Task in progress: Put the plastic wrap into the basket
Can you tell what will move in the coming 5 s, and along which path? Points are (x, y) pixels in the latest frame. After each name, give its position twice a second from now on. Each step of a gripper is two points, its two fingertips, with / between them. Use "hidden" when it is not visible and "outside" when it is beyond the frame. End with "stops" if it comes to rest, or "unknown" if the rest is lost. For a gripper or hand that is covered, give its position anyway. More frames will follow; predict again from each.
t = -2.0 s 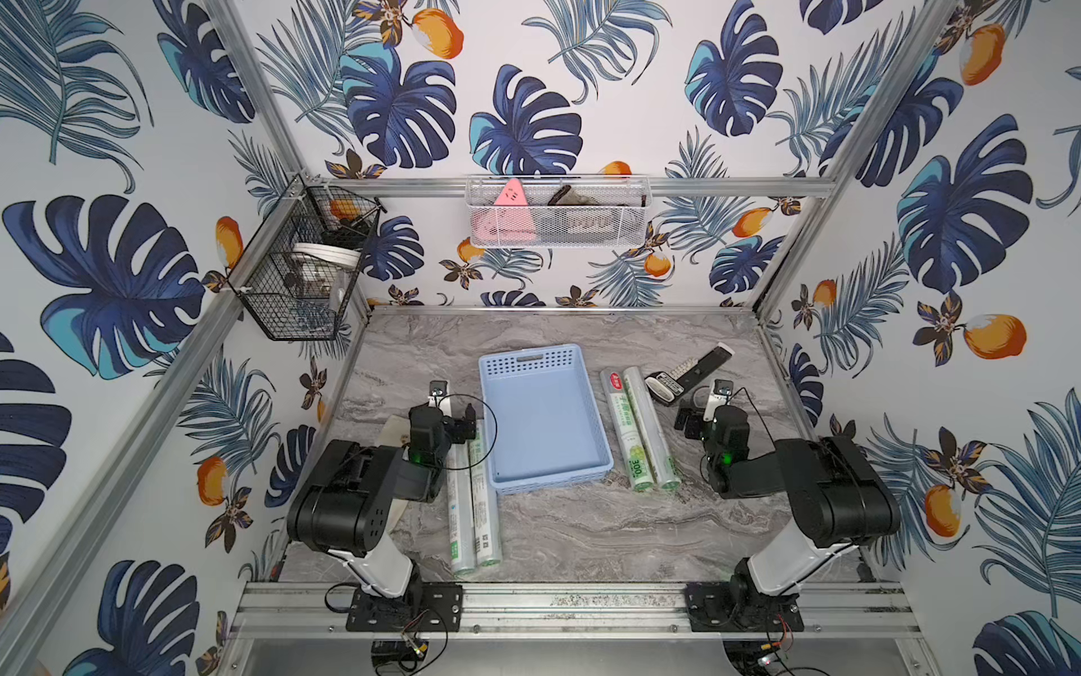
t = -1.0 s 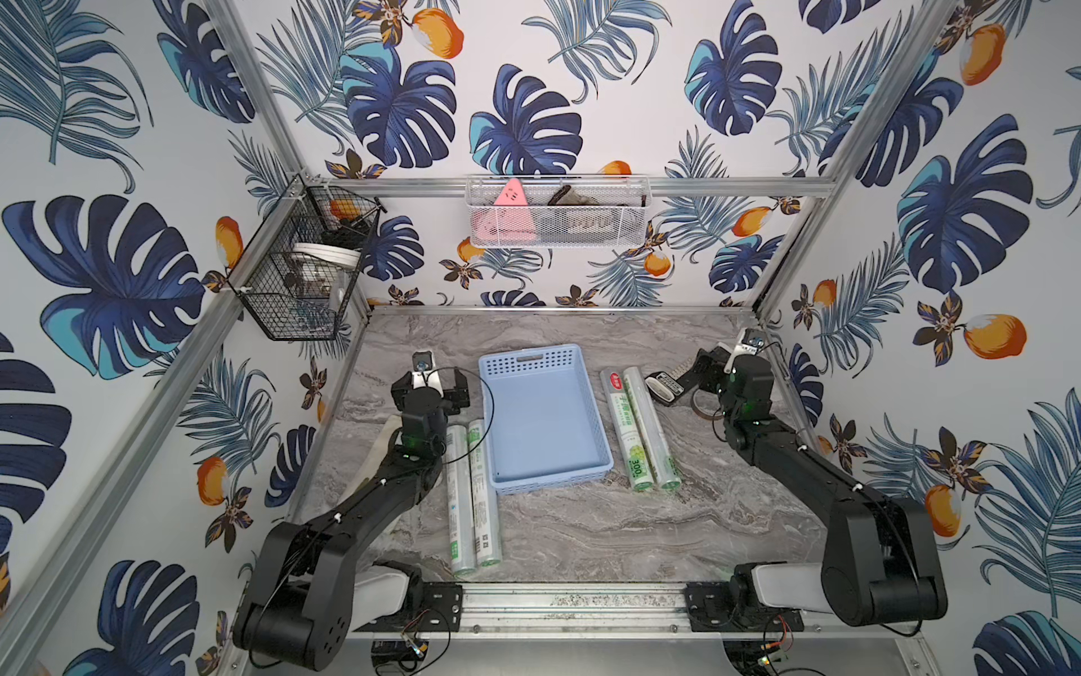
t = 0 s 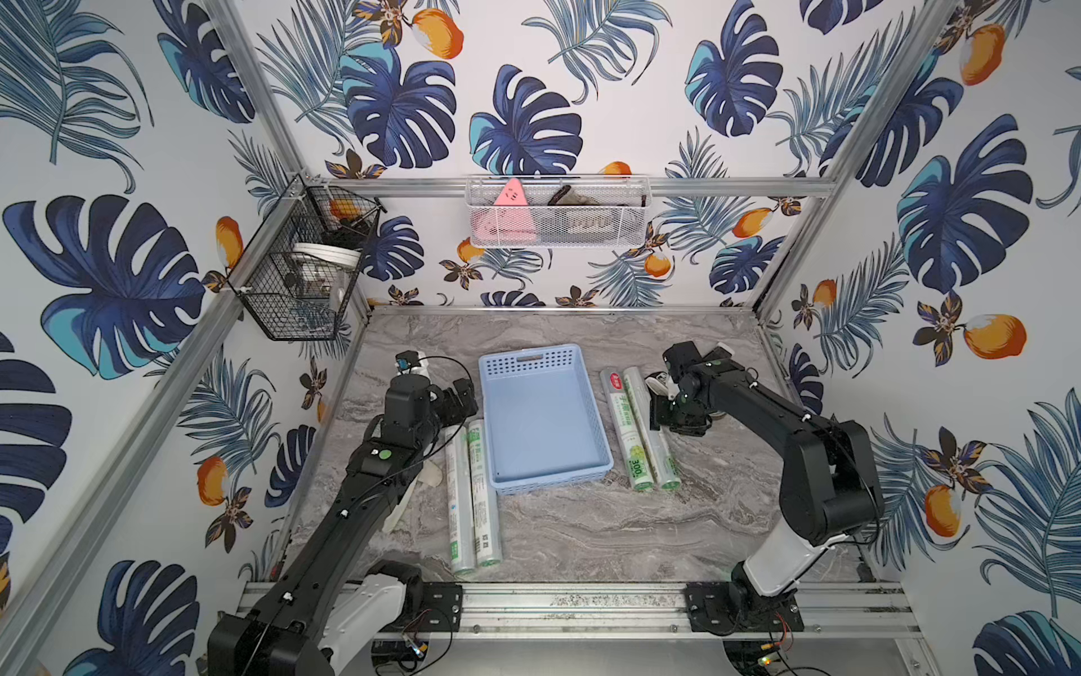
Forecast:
white plastic wrap roll with green end: (650, 428) (650, 428) (654, 428) (656, 427) (657, 415) (639, 402) (595, 397) (574, 401) (579, 409) (582, 416) (585, 417)
robot's left gripper: (432, 396)/(472, 383) (469, 393)/(508, 390) (470, 395)/(509, 393) (470, 395)/(510, 393) (470, 396)/(509, 394) (469, 397)/(509, 394) (464, 398)/(505, 395) (462, 398)/(503, 395) (465, 399)/(506, 397) (479, 403)/(519, 403) (493, 407)/(531, 410)
robot's right gripper: (651, 428)/(679, 432) (643, 423)/(666, 427) (640, 430)/(664, 433) (644, 430)/(664, 432) (645, 417)/(666, 419) (626, 403)/(647, 404) (575, 402)/(596, 402) (561, 405)/(581, 405) (565, 418)/(585, 416) (570, 421)/(590, 418) (574, 424)/(593, 420)

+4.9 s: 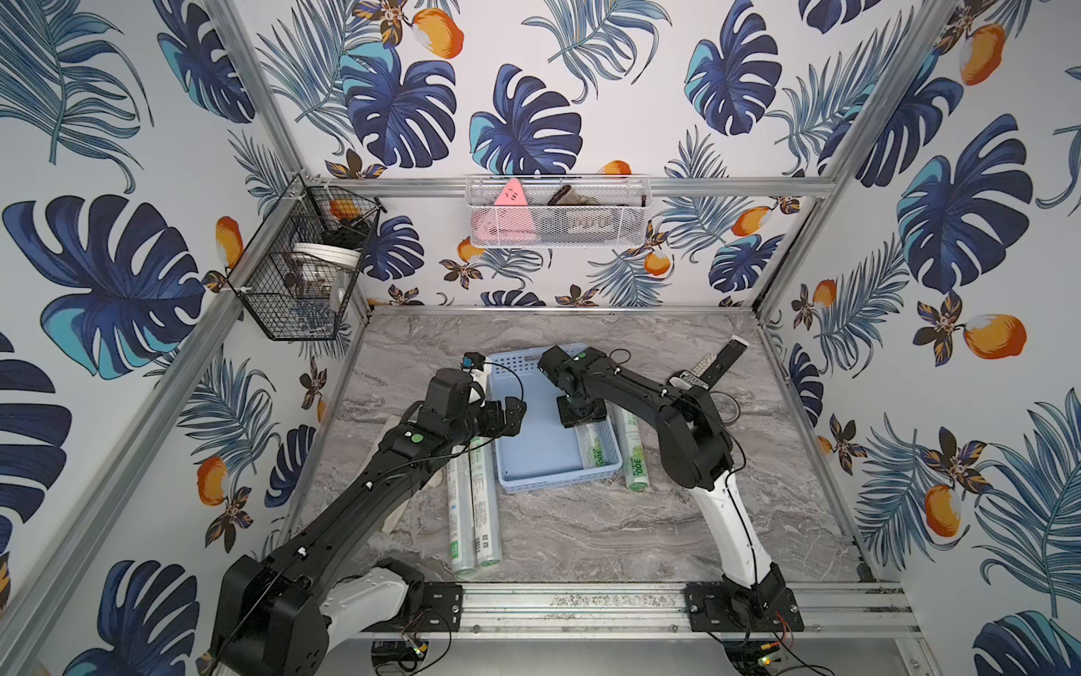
plastic wrap roll with red and lime label: (628, 429) (634, 429) (636, 429) (634, 429) (633, 429) (633, 429) (632, 429) (634, 430) (638, 431) (642, 426) (618, 399)
robot's left gripper: (487, 404)/(526, 407) (506, 412)/(542, 417) (513, 417)/(548, 422) (515, 414)/(550, 420) (548, 417)/(585, 428) (579, 426)/(617, 441) (575, 423)/(615, 436) (571, 421)/(611, 435) (569, 421)/(609, 435) (568, 420)/(608, 434) (546, 410)/(588, 421)
robot's right gripper: (574, 424)/(593, 419) (573, 423)/(595, 418) (573, 420)/(595, 415) (582, 401)/(607, 398) (631, 397)/(660, 401) (637, 411)/(665, 417) (628, 416)/(653, 422) (620, 426)/(643, 428) (623, 427)/(643, 428) (627, 416)/(649, 417) (607, 388)/(629, 388)

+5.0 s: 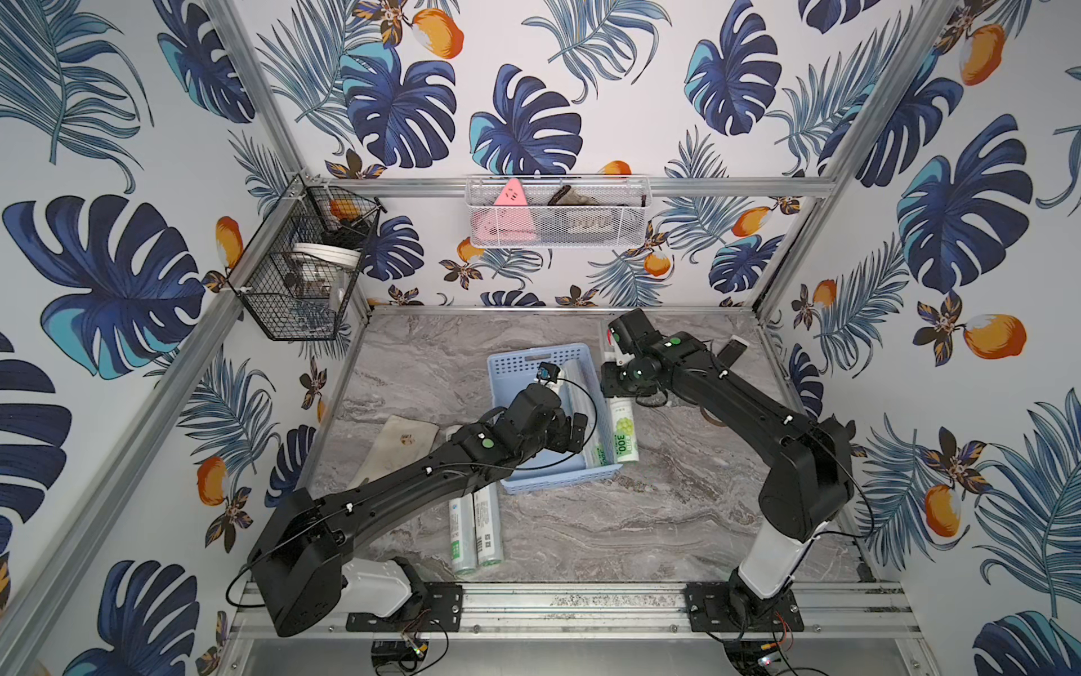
plastic wrap roll with red and lime label: (616, 397) (578, 399) (571, 409) (571, 415) (573, 417) (576, 417) stops
robot's left gripper: (543, 409)/(586, 420) (493, 404)/(536, 405) (491, 411)/(533, 410) (493, 412)/(535, 411) (495, 412)/(537, 411) (497, 412)/(539, 412) (505, 417)/(546, 418) (506, 417)/(546, 418) (506, 416)/(546, 417) (502, 416)/(543, 417) (463, 438)/(508, 435)
robot's right gripper: (602, 388)/(623, 388) (558, 394)/(578, 392) (553, 406)/(573, 404) (554, 413)/(574, 411) (558, 416)/(577, 413) (560, 416)/(580, 413) (562, 417)/(582, 413) (564, 414)/(585, 410) (570, 411)/(591, 407) (569, 407)/(591, 403) (555, 399)/(581, 398)

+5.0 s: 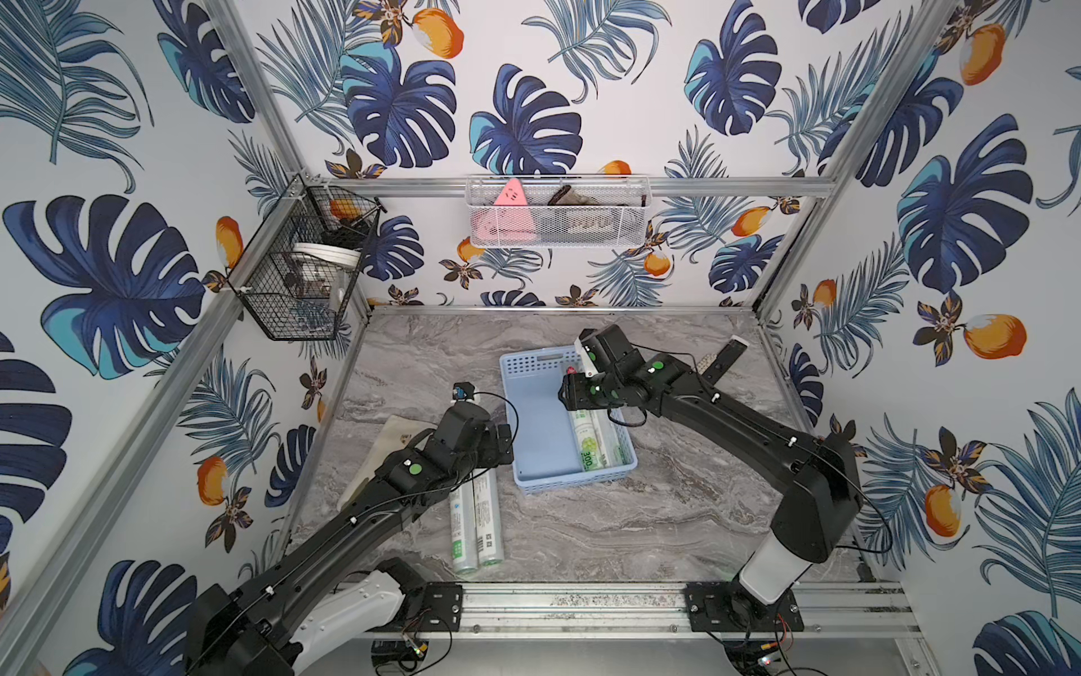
white plastic wrap roll with barcode: (485, 490) (485, 490) (485, 490) (485, 490) (488, 486) (490, 483) (486, 485) (485, 461) (508, 431) (531, 410) (545, 413)
robot's left gripper: (465, 436)/(510, 434) (455, 467)/(488, 463) (461, 480)/(490, 476) (470, 483)/(496, 480) (474, 483)/(499, 480) (476, 480)/(504, 477) (477, 486)/(499, 483) (477, 463)/(500, 459) (495, 423)/(519, 417) (530, 411)/(551, 404) (541, 412)/(562, 405)
robot's right gripper: (558, 397)/(584, 396) (534, 424)/(562, 420) (535, 425)/(565, 422) (537, 425)/(568, 422) (535, 425)/(566, 421) (535, 425)/(566, 421) (535, 423)/(566, 420) (539, 418)/(571, 414) (560, 404)/(593, 403) (582, 393)/(616, 395) (584, 398)/(618, 403)

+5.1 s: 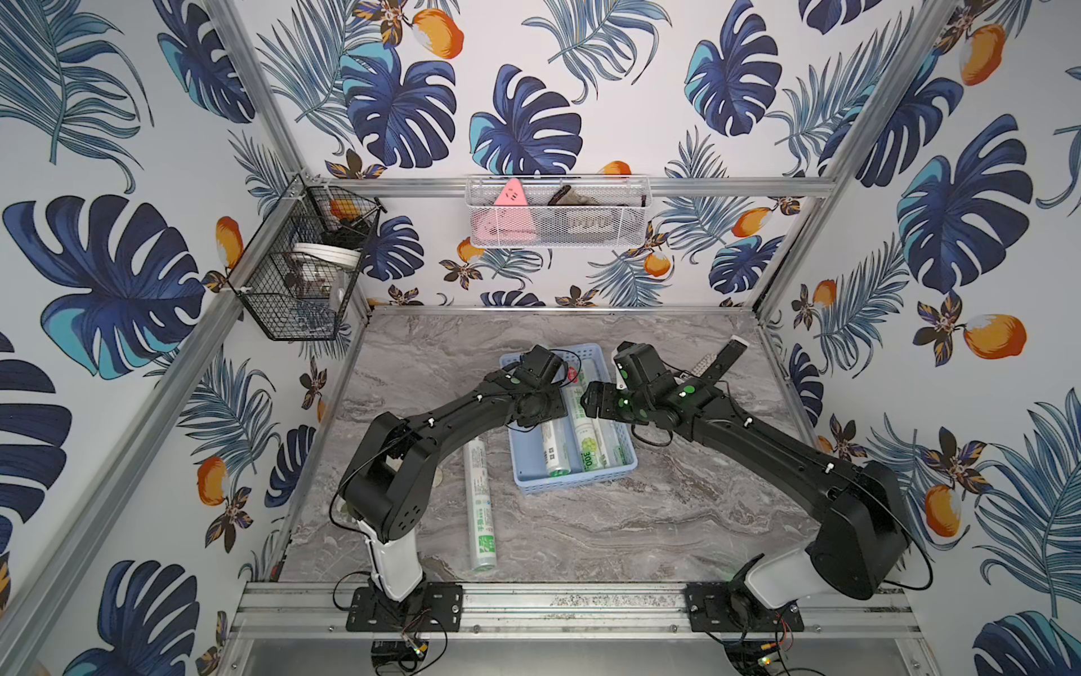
robot's left gripper: (541, 413)/(562, 406) (545, 419)/(565, 413) (548, 425)/(567, 419) (549, 426)/(568, 420) (548, 427)/(568, 420) (548, 423)/(572, 414) (532, 409)/(559, 401) (473, 435)/(505, 428) (454, 470)/(488, 459) (457, 484)/(494, 473) (462, 489)/(497, 479)
robot's right gripper: (582, 400)/(617, 406) (580, 402)/(613, 408) (580, 405)/(614, 411) (577, 412)/(610, 418) (576, 416)/(609, 422) (577, 416)/(610, 422) (575, 409)/(608, 415) (544, 425)/(575, 426) (512, 446)/(545, 441) stops

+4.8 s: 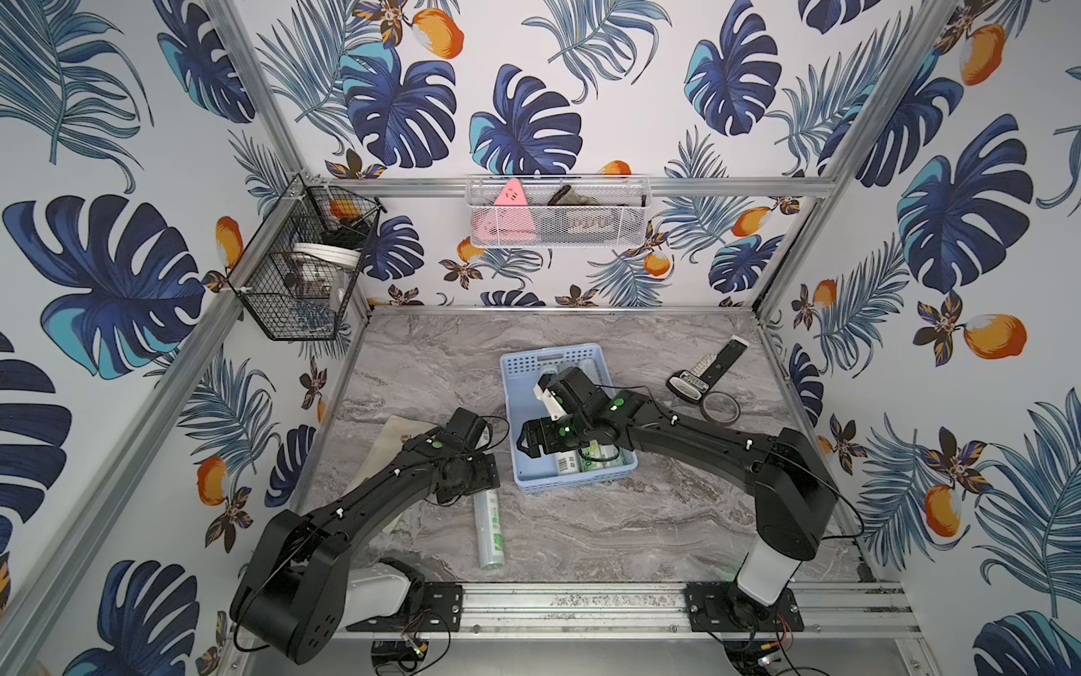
white plastic wrap roll with green label: (485, 493) (484, 493) (482, 491) (478, 478) (479, 460) (490, 444) (515, 419) (535, 407) (539, 409) (536, 416) (535, 420)
robot's left gripper: (459, 489)/(494, 479) (468, 492)/(499, 484) (470, 488)/(494, 484) (467, 473)/(491, 468) (466, 457)/(491, 451) (476, 444)/(501, 439) (512, 414)/(534, 408) (533, 399)/(554, 393) (532, 401)/(553, 394) (524, 403)/(545, 396) (525, 413)/(545, 407)
robot's right gripper: (518, 446)/(552, 440) (519, 447)/(553, 441) (521, 447)/(555, 441) (522, 443)/(558, 437) (529, 437)/(566, 430) (537, 431)/(575, 425) (554, 420)/(593, 414) (556, 407)/(594, 406) (559, 405)/(594, 409) (552, 407)/(585, 413) (555, 411)/(589, 417)

